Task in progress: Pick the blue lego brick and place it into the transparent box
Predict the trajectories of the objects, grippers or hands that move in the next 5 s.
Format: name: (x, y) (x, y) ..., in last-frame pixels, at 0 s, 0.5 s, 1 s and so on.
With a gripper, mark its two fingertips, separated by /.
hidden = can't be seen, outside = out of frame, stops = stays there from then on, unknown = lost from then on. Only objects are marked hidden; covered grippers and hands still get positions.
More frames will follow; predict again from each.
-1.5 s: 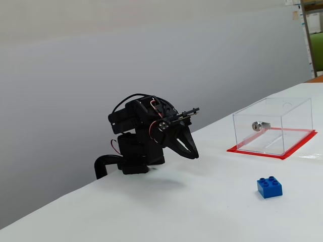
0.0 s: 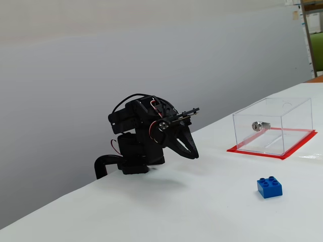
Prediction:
gripper: (196, 167)/(196, 167) (196, 167)/(196, 167) (196, 167)/(196, 167) (196, 167)/(196, 167) (196, 167)/(196, 167) (196, 167)/(196, 167) (196, 167)/(196, 167) (196, 167)/(196, 167) (203, 152)/(203, 152) (205, 152)/(205, 152) (200, 157)/(200, 157)

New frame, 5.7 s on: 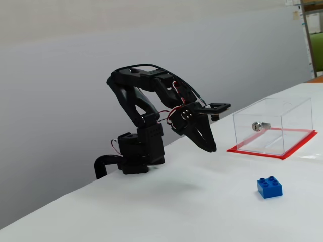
gripper: (214, 154)/(214, 154) (224, 157)/(224, 157) (236, 148)/(234, 149) (256, 141)/(246, 148) (272, 152)/(261, 159) (278, 165)/(266, 173) (283, 168)/(264, 180) (281, 179)/(262, 190) (278, 186)/(259, 197) (278, 188)/(267, 194) (279, 187)/(268, 193)

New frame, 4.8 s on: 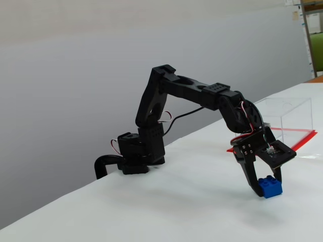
blue lego brick: (270, 187) (271, 181) (273, 148) (265, 110) (257, 73) (262, 64) (272, 77) (276, 112) (278, 129) stops
gripper: (278, 188)/(267, 194) (278, 181)/(269, 187) (279, 149)/(271, 155) (277, 80)/(272, 85) (259, 60)/(258, 62) (260, 59)/(261, 60) (275, 80)/(278, 81) (274, 83)/(278, 84) (274, 83)/(278, 85) (274, 82)/(274, 83) (269, 76)/(269, 76)

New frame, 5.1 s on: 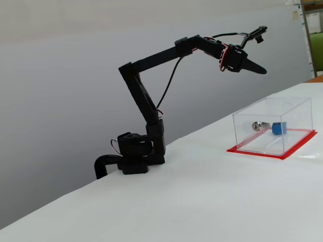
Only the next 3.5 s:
gripper: (266, 73)/(266, 73) (240, 77)/(240, 77) (213, 101)/(213, 101) (205, 133)/(204, 133) (203, 152)/(203, 152) (202, 160)/(202, 160) (197, 167)/(197, 167) (197, 167)/(197, 167)

